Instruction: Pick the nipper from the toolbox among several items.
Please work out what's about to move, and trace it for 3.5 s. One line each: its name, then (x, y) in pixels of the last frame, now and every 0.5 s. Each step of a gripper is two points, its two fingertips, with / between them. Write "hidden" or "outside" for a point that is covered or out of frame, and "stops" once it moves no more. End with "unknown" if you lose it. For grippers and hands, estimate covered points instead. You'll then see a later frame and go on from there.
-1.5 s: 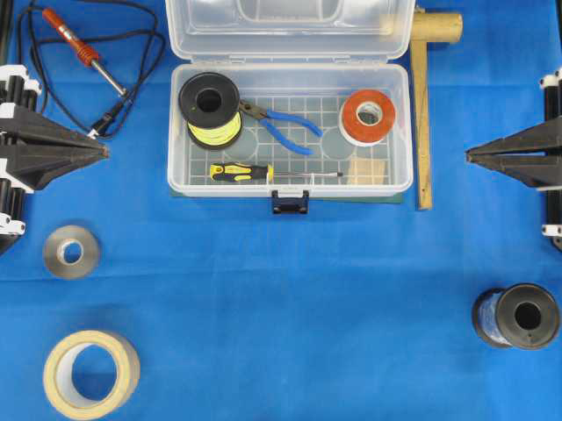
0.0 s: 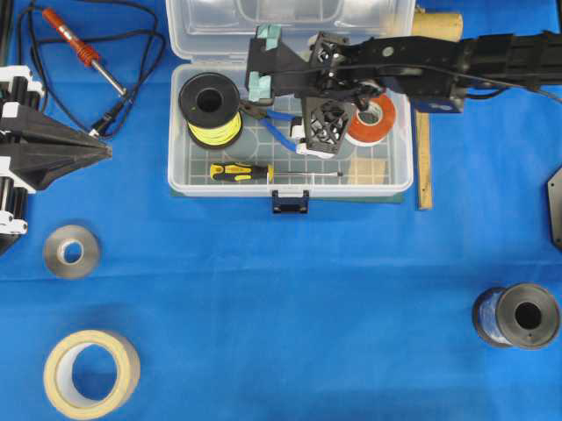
blue-handled nipper pliers: (279, 125) (279, 125) (277, 123) (275, 149) (272, 281) (276, 305) stops
right gripper: (303, 101)/(297, 138) (295, 105)/(290, 138) (301, 109)/(297, 139) (314, 137)/(315, 172) (305, 265)/(309, 298) (302, 286)/(305, 320) (336, 260)/(343, 301) (410, 185)/(412, 233)

